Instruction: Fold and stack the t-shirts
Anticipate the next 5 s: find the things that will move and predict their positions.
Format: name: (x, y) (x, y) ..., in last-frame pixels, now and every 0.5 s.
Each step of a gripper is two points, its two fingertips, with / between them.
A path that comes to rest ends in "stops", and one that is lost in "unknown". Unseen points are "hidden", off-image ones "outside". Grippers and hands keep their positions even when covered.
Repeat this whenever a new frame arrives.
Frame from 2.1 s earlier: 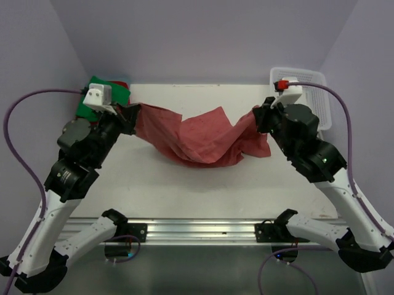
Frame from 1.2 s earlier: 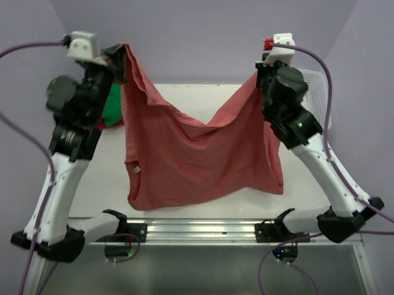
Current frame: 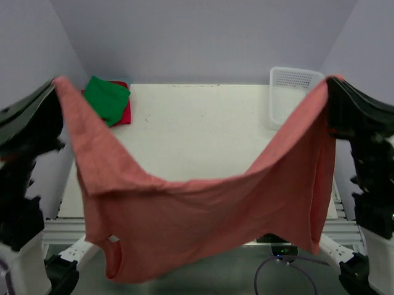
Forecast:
salmon-red t-shirt: (200, 200) (200, 168) (191, 158) (190, 157) (190, 157) (190, 157) (190, 157) (190, 157) (189, 156) (187, 154) (186, 152)
robot's left gripper: (62, 74)/(62, 74) (142, 87)/(142, 87) (138, 98)/(138, 98) (124, 84)/(142, 79) (122, 81)/(138, 75) (169, 131)/(170, 131) (167, 134)/(168, 134) (169, 150)/(170, 150) (165, 162)/(165, 162) (154, 156)/(154, 156) (154, 155)/(154, 155)
robot's right gripper: (329, 73)/(329, 73) (248, 94)/(248, 94) (251, 97)/(251, 97) (240, 84)/(258, 87) (241, 75)/(262, 78) (259, 104)/(259, 104) (278, 117)/(278, 117) (260, 120)/(260, 120) (238, 148)/(238, 148) (233, 163)/(233, 163) (264, 156)/(264, 156)

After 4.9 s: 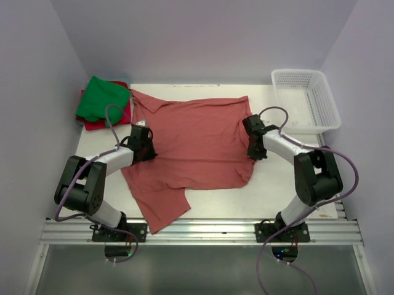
salmon-red t-shirt: (186, 152) (186, 152) (186, 152) (189, 153) (189, 153) (189, 153) (189, 153) (190, 152) (195, 151) (193, 154) (193, 154)
robot's left gripper: (154, 155)/(154, 155) (154, 155)/(154, 155) (153, 155)/(153, 155) (153, 156)/(153, 156) (152, 157)/(152, 157) (150, 157)/(150, 157) (145, 159)/(145, 159) (148, 158)/(148, 158) (148, 158)/(148, 158) (145, 162)/(145, 162) (147, 162)/(147, 162)
robot's right gripper: (256, 159)/(256, 159) (260, 158)/(260, 158) (235, 163)/(235, 163) (268, 168)/(268, 168) (274, 157)/(274, 157) (250, 140)/(250, 140) (241, 132)/(241, 132) (243, 136)/(243, 136) (263, 136)/(263, 136) (275, 139)/(275, 139) (264, 128)/(264, 128)

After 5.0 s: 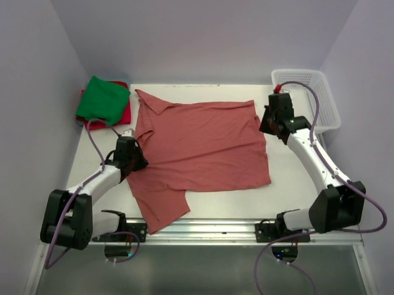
salmon-red t-shirt: (193, 154) (193, 154) (193, 154) (204, 154) (208, 154) stops
robot's left gripper: (147, 162)/(147, 162) (155, 128)/(155, 128) (165, 120)/(165, 120) (166, 125)/(166, 125) (166, 126)/(166, 126) (137, 126)/(137, 126) (154, 108)/(154, 108) (176, 114)/(176, 114) (180, 103)/(180, 103) (175, 112)/(175, 112) (174, 112)/(177, 109)
robot's right gripper: (264, 128)/(264, 128) (246, 142)/(246, 142) (237, 134)/(237, 134) (250, 135)/(250, 135) (259, 136)/(259, 136) (259, 135)/(259, 135) (259, 135)/(259, 135) (254, 134)/(254, 134) (249, 132)/(249, 132) (259, 139)/(259, 139) (251, 134)/(257, 135)

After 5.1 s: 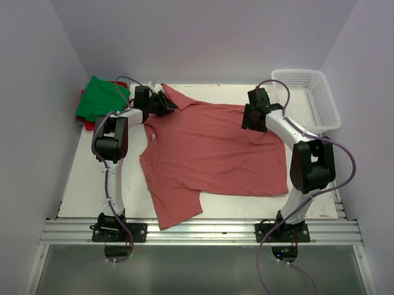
robot's left gripper: (174, 110)/(178, 107) (176, 103)/(180, 100) (184, 105)/(185, 104) (182, 107)/(186, 104) (180, 106)/(186, 103) (182, 107)/(186, 106) (183, 107)/(184, 107) (181, 108)/(182, 108) (152, 90)/(159, 86) (159, 94)/(165, 89) (162, 95)/(166, 90)
robot's right gripper: (246, 128)/(257, 130) (224, 135)/(237, 135) (226, 148)/(231, 148) (227, 150)/(231, 150) stops

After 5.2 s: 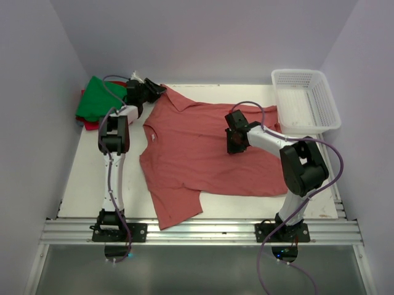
salmon-red t-shirt: (209, 155) (209, 155) (209, 155) (209, 155) (209, 154) (209, 154) (208, 154) (205, 153) (202, 152) stops
robot's left gripper: (163, 92)/(166, 89) (162, 89)/(165, 85) (162, 85)/(164, 82) (163, 82)/(163, 82) (163, 85)/(163, 85) (159, 71)/(159, 71) (150, 85)/(150, 85) (138, 85)/(138, 85) (133, 85)/(133, 85) stops
robot's right gripper: (230, 152)/(233, 152) (230, 154)/(233, 153) (230, 154)/(233, 153) (231, 154)/(231, 154) (232, 154)/(232, 154) (229, 141)/(248, 141) (247, 87)/(265, 93) (240, 95)/(257, 99) (245, 99)/(260, 103) (247, 100)/(259, 103) (254, 95)/(263, 98)

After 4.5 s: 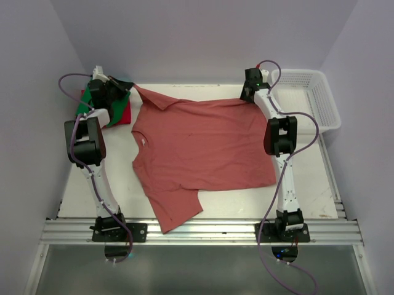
robot's right gripper: (247, 100)/(259, 103) (254, 95)/(263, 98) (251, 98)/(260, 101) (250, 97)/(255, 98) (250, 97)/(259, 100) (250, 95)/(259, 98) (254, 93)/(255, 94) (250, 94)/(258, 95) (250, 96)/(257, 98) (253, 99)/(254, 99) (258, 93)/(258, 93)

